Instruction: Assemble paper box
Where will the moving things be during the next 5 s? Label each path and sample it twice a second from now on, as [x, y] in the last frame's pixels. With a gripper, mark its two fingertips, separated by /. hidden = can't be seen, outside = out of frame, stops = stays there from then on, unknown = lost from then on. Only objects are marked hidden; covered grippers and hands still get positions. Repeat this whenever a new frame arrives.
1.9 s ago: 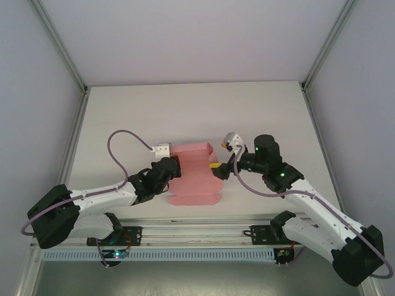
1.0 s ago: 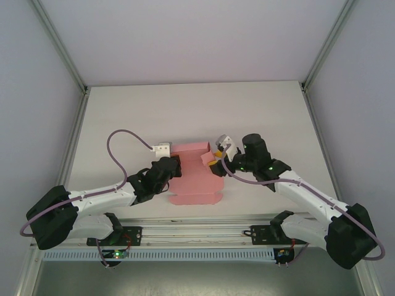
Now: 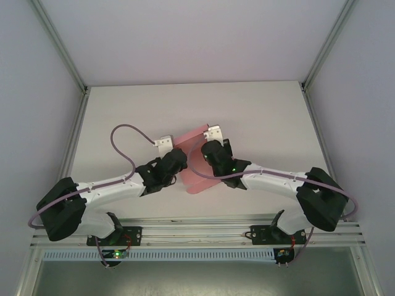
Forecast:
pink paper box: [201, 159] [202, 158] [205, 159] [208, 158] [211, 155] [203, 163] [185, 155] [187, 156] [195, 160] [202, 165] [202, 165]
robot's left gripper: [177, 150]/[178, 150] [177, 152]/[178, 152] [181, 152]/[182, 152] [186, 151]/[187, 151] [188, 148]/[189, 147] [179, 150]/[180, 150] [170, 131]/[171, 131] [183, 131]/[183, 132] [198, 150]/[198, 151] [201, 136]/[204, 156] [182, 101]/[202, 117]
robot's right gripper: [215, 137]/[215, 137] [214, 134]/[214, 134] [215, 137]/[221, 134] [220, 135]/[223, 134] [225, 132]/[229, 132] [199, 149]/[215, 139] [235, 147]/[255, 143] [246, 151]/[268, 151] [249, 152]/[271, 153] [248, 152]/[270, 154] [224, 156]/[242, 146]

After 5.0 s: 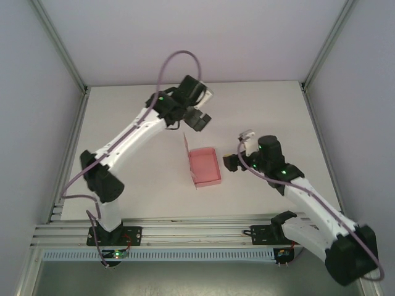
pink paper box: [202, 165] [202, 165] [202, 166] [191, 151] [199, 149] stops
robot's left gripper: [183, 101]/[202, 118] [135, 141]/[159, 142] [134, 146]/[158, 145] [130, 145]/[154, 142] [136, 145]/[160, 143] [156, 143]/[177, 148] [167, 133]/[185, 144] [174, 132]/[185, 142] [180, 138]/[180, 138] [182, 132]/[182, 132] [183, 135]/[183, 135]
robot's right gripper: [225, 156]/[243, 146] [202, 149]/[210, 136] [199, 157]/[205, 148] [208, 151]/[209, 151] [214, 158]/[217, 158] [215, 147]/[234, 146] [215, 133]/[227, 120] [214, 136]/[218, 129] [216, 134]/[217, 133] stops

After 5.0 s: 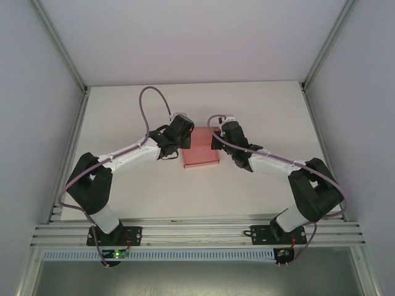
pink paper box: [201, 147] [201, 152] [203, 160] [204, 164] [202, 166] [199, 166] [195, 167] [194, 166] [193, 164] stops
robot's left gripper: [183, 135]/[183, 135] [185, 142]/[185, 142] [186, 151]/[193, 151] [187, 154]/[193, 154] [180, 162]/[197, 165] [164, 156]/[185, 153] [166, 161]/[183, 152] [171, 164]/[182, 157] [173, 164]/[182, 158] [174, 163]/[182, 159] [179, 161]/[183, 159]
robot's right gripper: [214, 133]/[214, 133] [216, 143]/[216, 143] [219, 149]/[219, 149] [219, 152]/[220, 152] [219, 157]/[219, 157] [216, 160]/[217, 160] [212, 162]/[212, 162] [208, 167]/[212, 165] [203, 178]/[219, 168] [203, 186]/[221, 174] [209, 162]/[229, 158]

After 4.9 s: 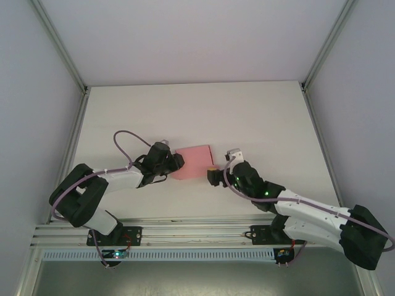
pink paper box: [194, 162] [199, 162] [202, 162] [204, 160] [206, 159] [209, 158] [215, 159] [215, 161] [214, 161] [211, 164] [204, 170]
robot's left gripper: [177, 162]/[182, 159] [183, 160]/[185, 159] [185, 160]/[186, 160] [185, 161]/[185, 160] [183, 159]/[192, 155] [193, 153]/[209, 170] [196, 155]/[204, 176] [197, 154]/[204, 173] [200, 158]/[204, 169] [199, 167]/[202, 176] [196, 170]/[198, 179]
robot's right gripper: [210, 169]/[229, 163] [209, 158]/[227, 159] [206, 161]/[221, 163] [208, 157]/[217, 160] [212, 156]/[218, 158] [220, 154]/[225, 157] [225, 155]/[229, 161] [222, 158]/[226, 166] [221, 157]/[226, 169] [241, 139]/[254, 149] [222, 156]/[236, 150]

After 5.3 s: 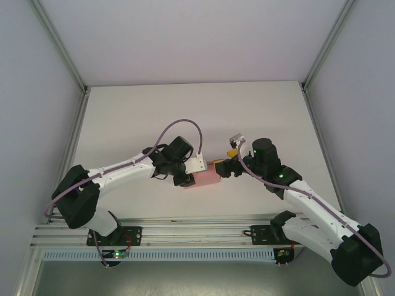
robot's left gripper: [193, 171]/[195, 180] [192, 171]/[193, 180] [192, 170]/[194, 179] [192, 170]/[193, 179] [192, 172]/[193, 181] [193, 169]/[194, 178] [193, 170]/[194, 179] [193, 168]/[194, 179] [192, 159]/[198, 181] [185, 152]/[198, 173] [164, 155]/[184, 168]
robot's right gripper: [214, 163]/[227, 154] [215, 166]/[225, 159] [217, 164]/[220, 162] [218, 163]/[218, 163] [217, 165]/[218, 165] [218, 159]/[218, 159] [219, 164]/[220, 164] [220, 166]/[220, 166] [221, 165]/[221, 165] [220, 164]/[220, 164] [218, 164]/[218, 164]

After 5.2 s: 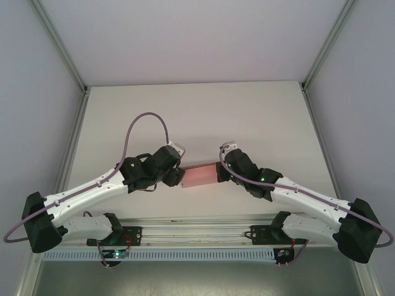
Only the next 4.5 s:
pink paper box: [200, 175] [200, 175] [198, 175] [196, 175] [193, 175] stops
robot's left gripper: [167, 162]/[181, 170] [174, 167]/[181, 171] [178, 169]/[178, 169] [175, 168]/[175, 168] [176, 167]/[176, 167] [177, 163]/[177, 163] [176, 165]/[176, 165] [175, 164]/[175, 164] [179, 160]/[179, 160] [175, 164]/[175, 164]
robot's right gripper: [217, 164]/[217, 164] [217, 164]/[217, 164] [216, 165]/[216, 165] [212, 168]/[212, 168] stops

